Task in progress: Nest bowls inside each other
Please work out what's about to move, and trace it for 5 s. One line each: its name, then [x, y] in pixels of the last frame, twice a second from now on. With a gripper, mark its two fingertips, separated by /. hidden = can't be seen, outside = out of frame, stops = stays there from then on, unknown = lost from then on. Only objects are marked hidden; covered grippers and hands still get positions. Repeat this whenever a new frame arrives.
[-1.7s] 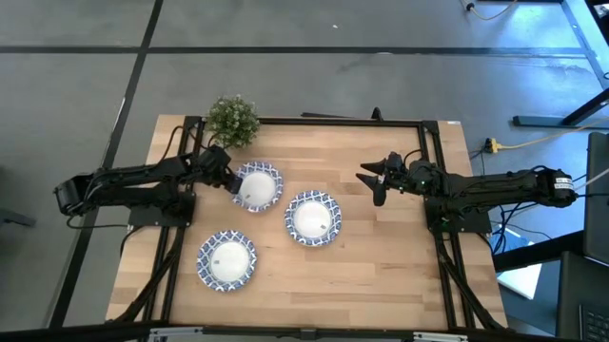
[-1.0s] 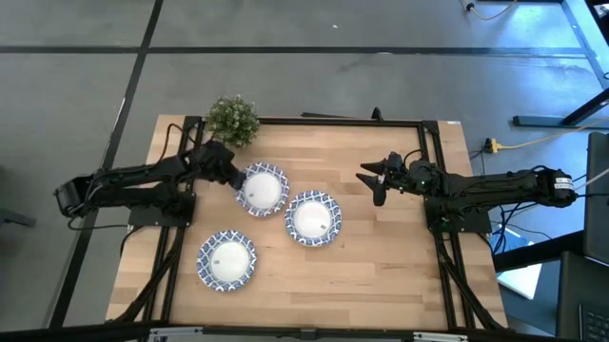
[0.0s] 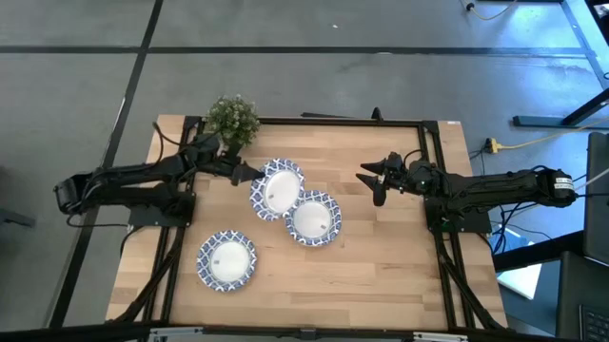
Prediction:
blue and white patterned bowl: [277, 190] [297, 202] [308, 211] [310, 213] [310, 211] [309, 211] [309, 210] [309, 210] [310, 211] [312, 217] [312, 219]
robot's left gripper: [265, 175]/[265, 175] [284, 180]/[284, 180] [300, 194]/[300, 194] [302, 192]/[303, 193] [301, 191]/[304, 195] [303, 186]/[306, 190] [306, 186]/[309, 190] [304, 185]/[306, 190] [299, 193]/[302, 198] [305, 190]/[307, 195] [293, 175]/[295, 181]

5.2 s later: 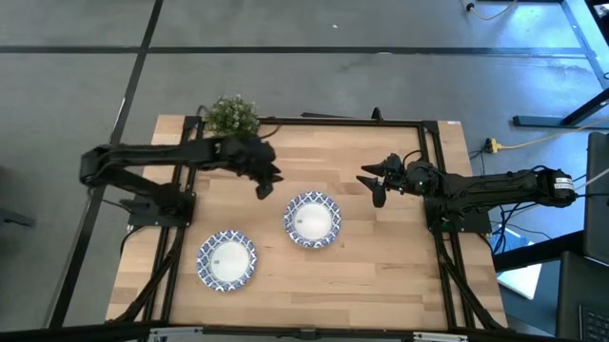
blue and white patterned bowl: [226, 260] [226, 260] [226, 260] [226, 260] [226, 260] [226, 260] [226, 260] [226, 260] [229, 259] [244, 251] [258, 243]
robot's left gripper: [281, 172]/[283, 178] [244, 201]/[245, 207] [236, 215]/[237, 220] [231, 215]/[234, 224] [227, 219]/[229, 230] [219, 223]/[222, 235] [218, 225]/[222, 237] [221, 229]/[224, 241] [222, 232]/[224, 238] [222, 237]/[223, 239] [238, 231]/[238, 231]

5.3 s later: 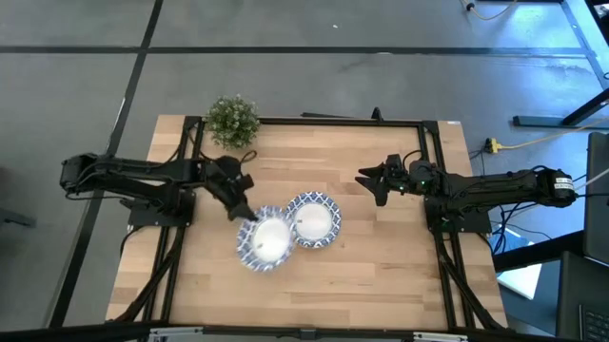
blue and white patterned bowl: [266, 238] [281, 232] [296, 226] [310, 219] [309, 220] stops
robot's left gripper: [256, 220]/[256, 221] [279, 193]/[279, 193] [295, 203]/[295, 203] [294, 207]/[294, 207] [293, 206]/[295, 207] [292, 203]/[298, 208] [301, 196]/[306, 201] [300, 173]/[305, 179] [286, 162]/[288, 174] [260, 158]/[263, 170] [245, 166]/[247, 177]
robot's right gripper: [355, 179]/[358, 171] [355, 182]/[357, 174] [355, 188]/[356, 178] [355, 191]/[356, 180] [355, 191]/[356, 181] [355, 191]/[356, 181] [355, 192]/[355, 181] [357, 192]/[357, 181] [364, 189]/[364, 177] [381, 158]/[385, 146] [385, 160]/[389, 149]

